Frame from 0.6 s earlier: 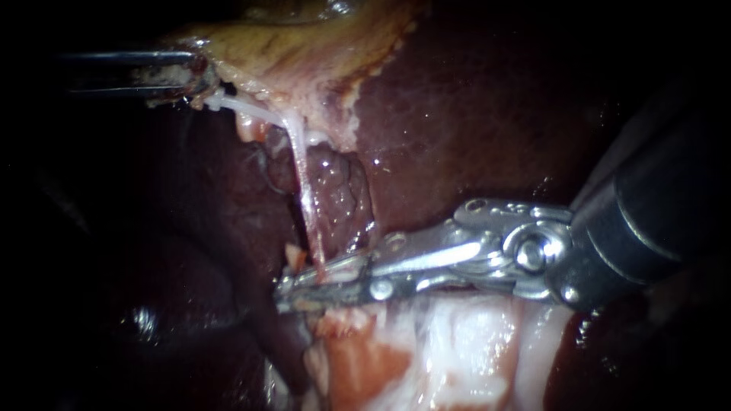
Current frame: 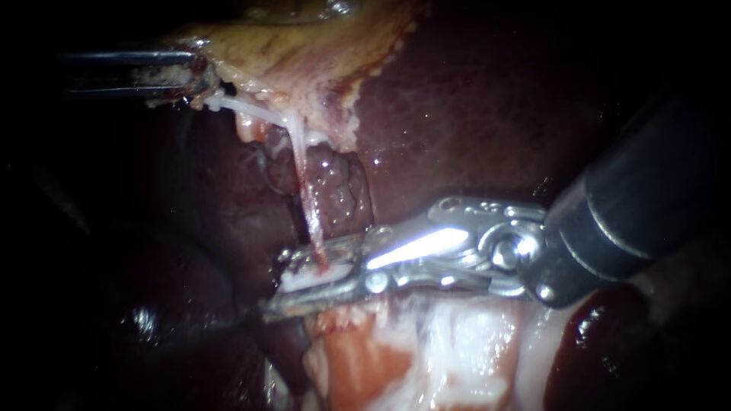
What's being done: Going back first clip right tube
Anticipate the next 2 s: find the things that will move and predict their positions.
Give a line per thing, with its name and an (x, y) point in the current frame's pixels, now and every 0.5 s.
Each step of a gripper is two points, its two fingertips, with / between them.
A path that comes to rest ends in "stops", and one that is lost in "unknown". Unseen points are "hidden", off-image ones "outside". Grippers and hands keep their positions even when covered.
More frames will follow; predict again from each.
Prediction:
white surgical clip: (319, 275) (325, 271) (328, 269) (330, 271) (333, 274)
yellowish gallbladder with tubes: (306, 62) (306, 62) (306, 62) (311, 65) (319, 70)
left gripper: (206, 57)/(206, 89) (206, 57)/(206, 89) (206, 57)/(206, 89) (211, 60)/(211, 92) (219, 64)/(219, 96)
right gripper: (283, 258)/(260, 309) (311, 239)/(302, 305) (386, 207)/(378, 280) (442, 195)/(434, 272) (445, 198)/(437, 275)

